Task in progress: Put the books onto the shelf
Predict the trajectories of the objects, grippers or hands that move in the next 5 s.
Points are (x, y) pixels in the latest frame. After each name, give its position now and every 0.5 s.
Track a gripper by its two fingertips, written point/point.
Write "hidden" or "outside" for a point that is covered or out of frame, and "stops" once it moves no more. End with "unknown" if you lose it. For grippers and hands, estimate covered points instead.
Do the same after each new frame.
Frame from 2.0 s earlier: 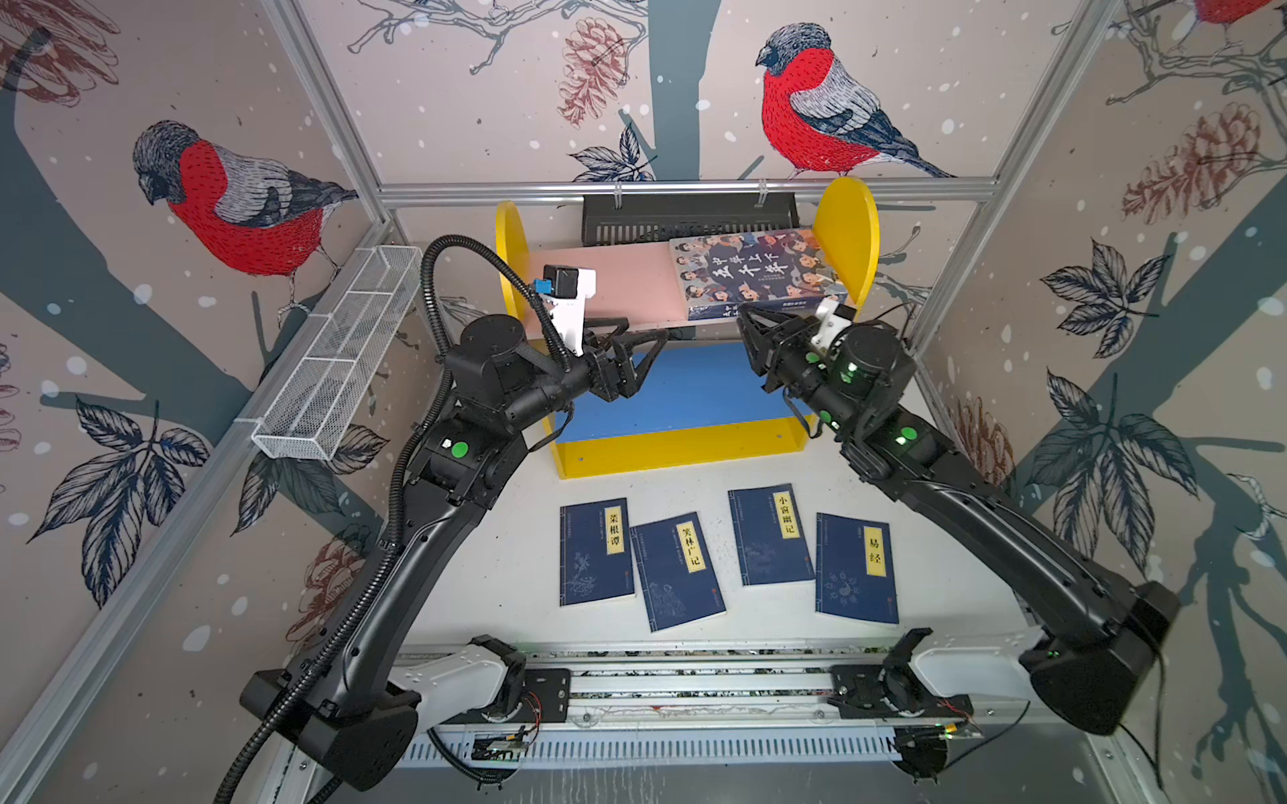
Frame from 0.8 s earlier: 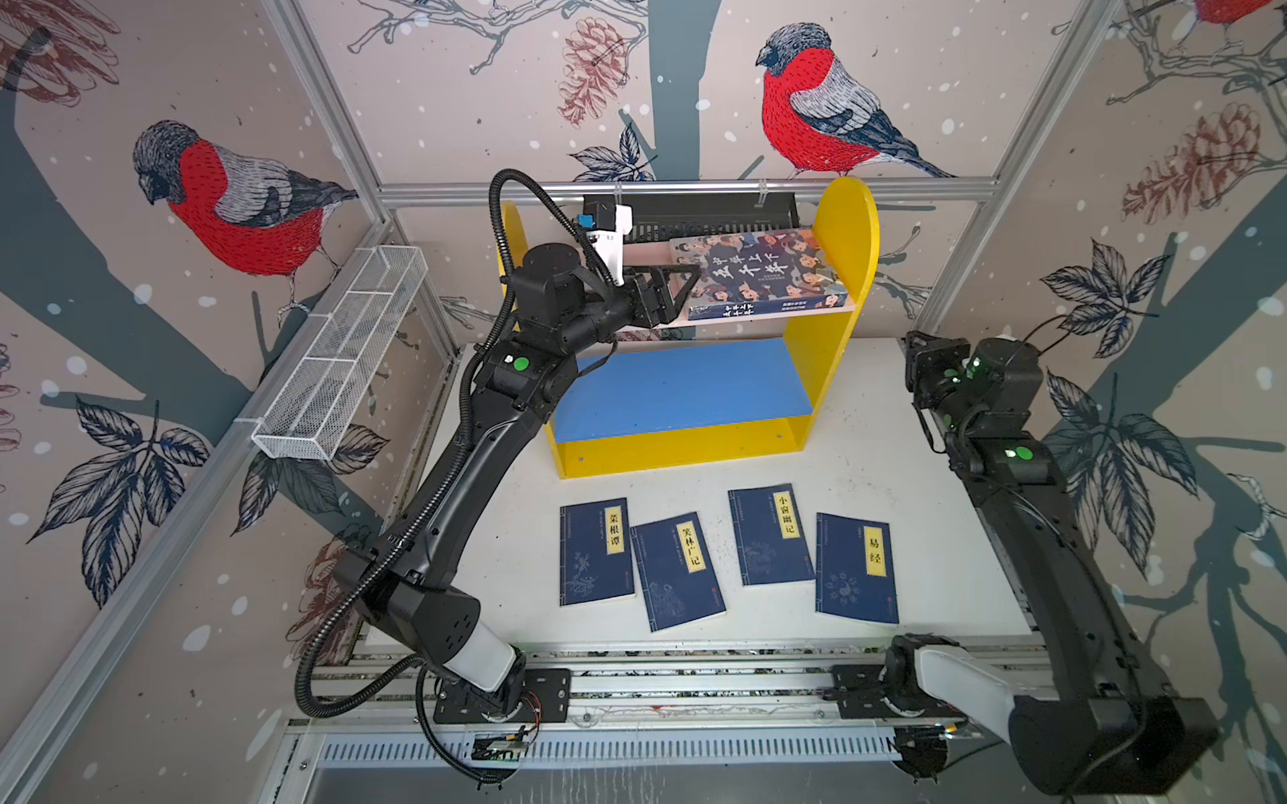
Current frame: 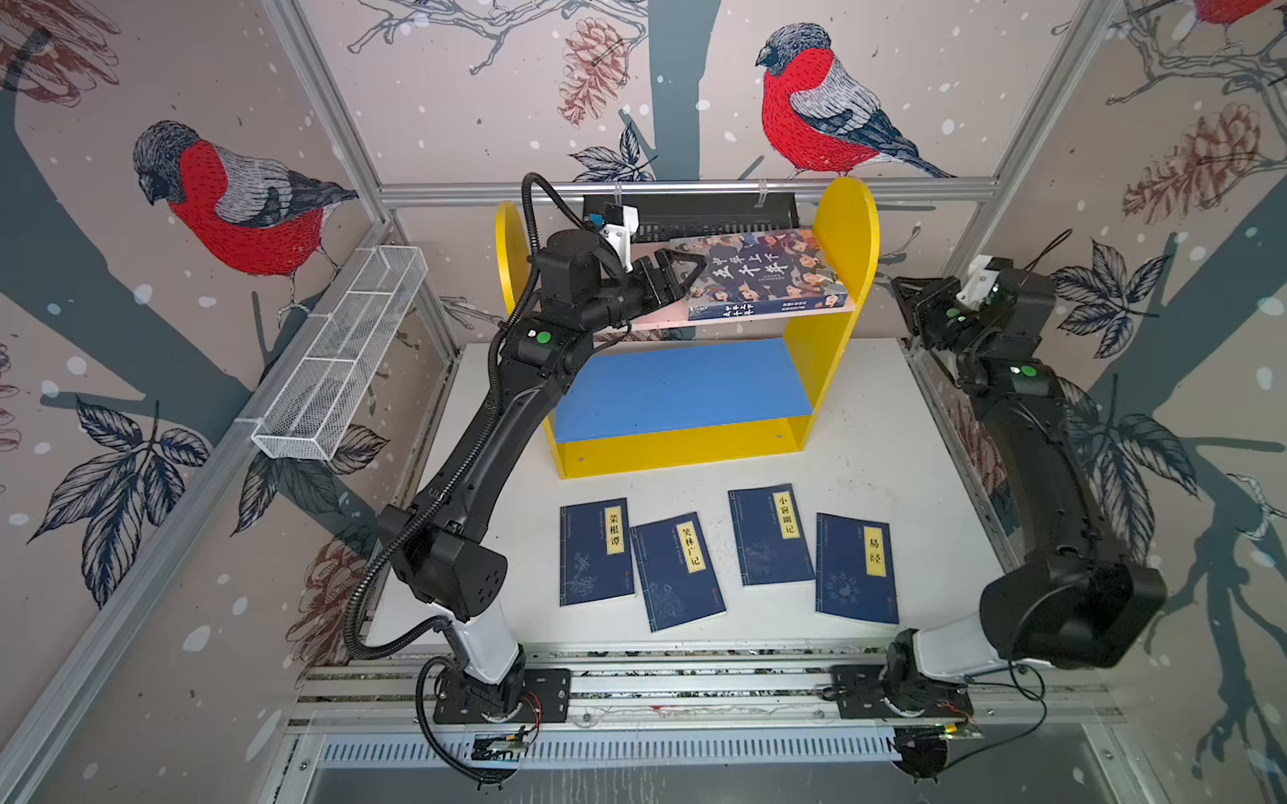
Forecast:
robot's left gripper: (676, 274)/(702, 260) (689, 273)/(713, 260) (711, 270)/(734, 260) (716, 269)/(737, 259) (700, 253)/(725, 251) (672, 339)/(700, 356) (660, 468)/(685, 481) (666, 507)/(689, 514) (656, 523)/(684, 533) (634, 546)/(664, 548) (633, 554)/(663, 557)
robot's right gripper: (896, 283)/(897, 290) (879, 272)/(880, 279) (874, 273)/(875, 280) (870, 275)/(872, 281) (883, 284)/(886, 292) (863, 388)/(868, 398) (814, 463)/(825, 475) (800, 497)/(815, 512) (772, 510)/(788, 519) (722, 563)/(738, 567) (698, 557)/(716, 560)

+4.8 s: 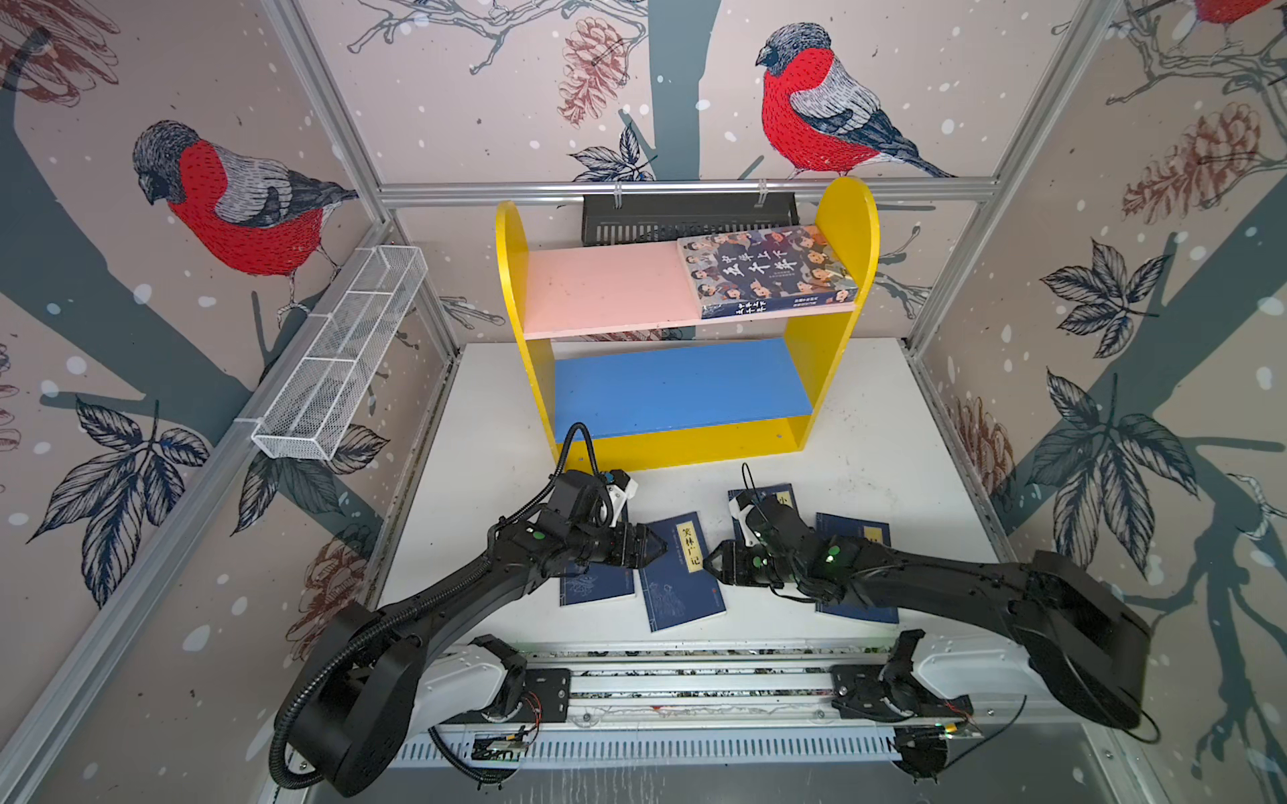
navy book with yellow label: (678, 571) (678, 571) (678, 571) (678, 571) (681, 565) (678, 563) (674, 564) (676, 561) (681, 553) (685, 546) (691, 537)
robot's left gripper: (637, 545)/(666, 548) (635, 563)/(664, 563) (641, 573)/(669, 571) (634, 571)/(664, 569) (645, 569)/(672, 567) (638, 556)/(666, 554) (640, 556)/(667, 553) (640, 554)/(667, 551) (643, 554)/(670, 549) (640, 537)/(665, 531) (640, 532)/(661, 527)
robot's right gripper: (701, 561)/(719, 564) (695, 553)/(713, 555) (700, 552)/(717, 555) (698, 553)/(714, 556) (693, 550)/(709, 552) (702, 552)/(708, 553) (699, 557)/(707, 559) (701, 559)/(704, 560) (695, 553)/(696, 553) (699, 542)/(700, 542) (711, 530)/(712, 530)

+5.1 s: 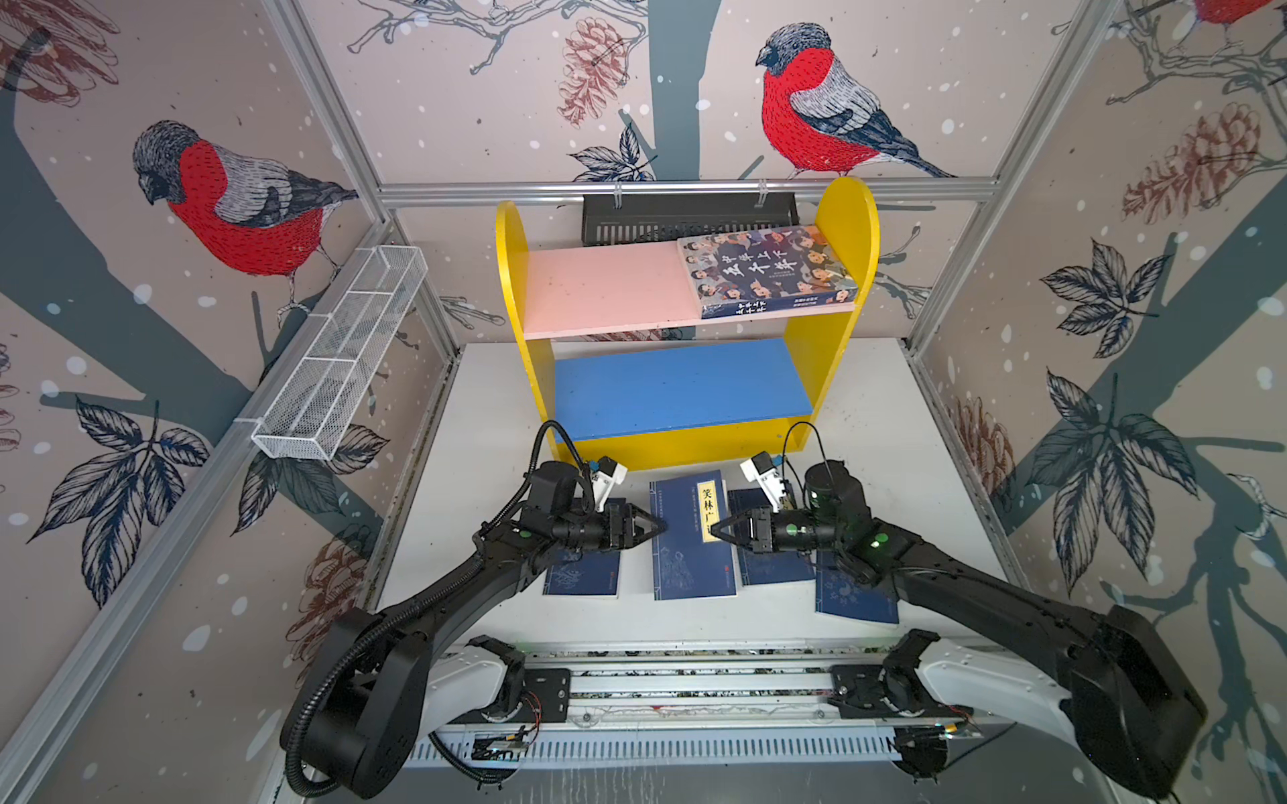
navy book with yellow label: (692, 535) (690, 539) (682, 535) (678, 501) (674, 476) (670, 465) (672, 458) (670, 464) (670, 464) (692, 463) (708, 485)
robot's left gripper: (644, 532)/(664, 527) (661, 532)/(668, 526) (661, 523)/(663, 522) (664, 486)/(665, 485) (650, 464)/(652, 463) (646, 457)/(648, 455) (650, 453)/(651, 450) (648, 460)/(649, 458) (646, 462)/(647, 459) (629, 454)/(647, 445) (626, 462)/(650, 467)
robot's right gripper: (712, 528)/(712, 528) (710, 530)/(710, 530) (708, 522)/(714, 524) (744, 491)/(755, 498) (738, 517)/(746, 528) (718, 523)/(724, 538) (695, 504)/(700, 518) (683, 492)/(686, 502) (680, 490)/(681, 491) (702, 485)/(703, 486) (733, 511)/(733, 511)

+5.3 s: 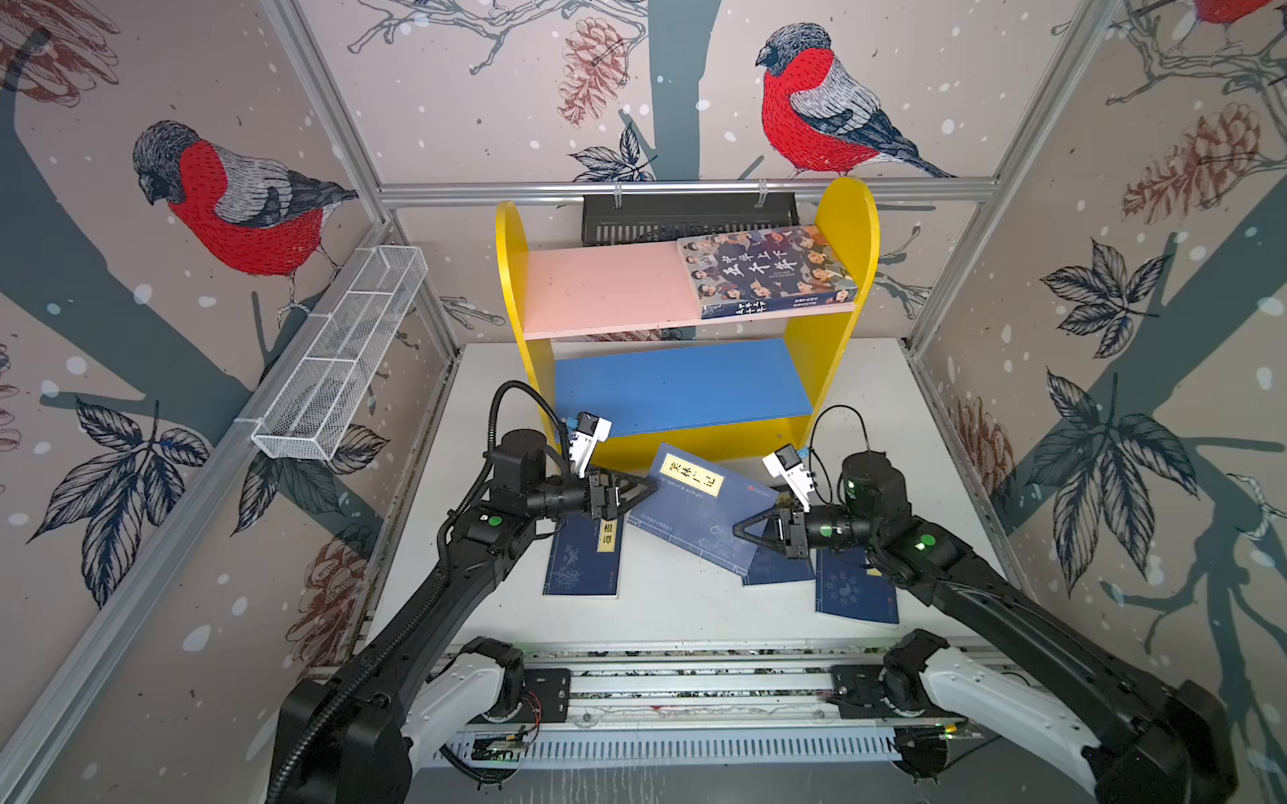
navy book with yellow label: (702, 511) (700, 515) (693, 471) (691, 434) (703, 424) (712, 422) (720, 418) (733, 411) (750, 404) stops
robot's left gripper: (637, 481)/(655, 486) (651, 497)/(653, 497) (647, 458)/(648, 458) (643, 433)/(644, 432) (660, 424)/(661, 422) (668, 424)/(669, 421) (677, 422)/(678, 420) (685, 422)/(686, 420) (661, 427)/(669, 406) (655, 434)/(662, 415) (653, 436)/(660, 417)
robot's right gripper: (735, 529)/(735, 528) (734, 533)/(734, 532) (770, 480)/(782, 484) (781, 486)/(786, 497) (754, 481)/(758, 495) (746, 457)/(750, 470) (743, 445)/(746, 454) (755, 436)/(755, 438) (782, 425)/(783, 428) stops

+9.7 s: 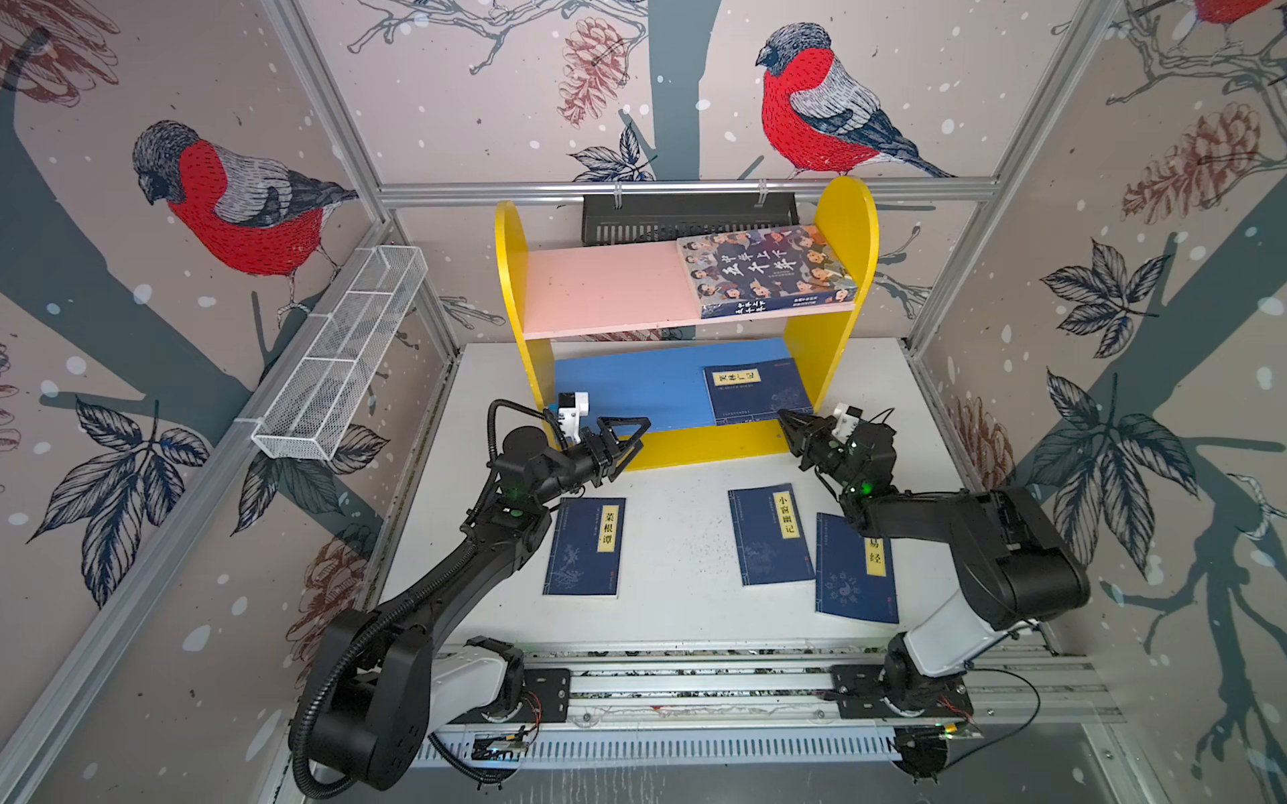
robot's left gripper: (642, 442)/(648, 423) (641, 443)/(648, 424) (641, 443)/(647, 424) (640, 443)/(646, 425) (639, 443)/(646, 425) (638, 444)/(645, 425) (638, 444)/(644, 425) (636, 444)/(643, 425) (632, 439)/(643, 420) (590, 498)/(620, 482) (554, 526)/(589, 512)
robot's right gripper: (781, 411)/(781, 414) (784, 406)/(782, 420) (796, 415)/(796, 420) (796, 417)/(797, 418) (797, 416)/(797, 418) (792, 416)/(792, 418) (752, 427)/(752, 429) (741, 419)/(741, 420) (737, 425)/(739, 435) (698, 487)/(712, 496) (669, 520)/(684, 527)

